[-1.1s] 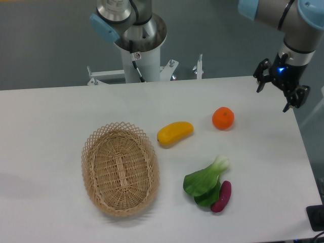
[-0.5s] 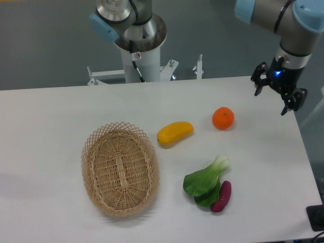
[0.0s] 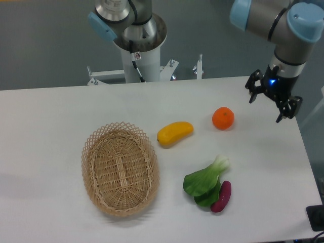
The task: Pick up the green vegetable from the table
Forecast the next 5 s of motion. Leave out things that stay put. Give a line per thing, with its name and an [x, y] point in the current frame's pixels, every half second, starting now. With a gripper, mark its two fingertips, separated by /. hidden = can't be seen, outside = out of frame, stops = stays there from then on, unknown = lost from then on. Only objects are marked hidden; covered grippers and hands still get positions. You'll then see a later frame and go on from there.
green bok choy: [206, 182] [206, 182] [206, 182] [206, 182] [206, 182] [206, 182] [206, 182] [207, 183] [210, 182] [216, 175] [222, 164]
gripper: [277, 120]/[252, 102] [271, 132]/[244, 117] [257, 153]/[231, 139] [237, 160]/[214, 144] [236, 163]/[214, 148] [230, 168]/[209, 153] [229, 168]/[213, 157] [229, 167]/[216, 158] [232, 165]/[221, 158] [241, 161]/[228, 154] [243, 147]/[228, 140]

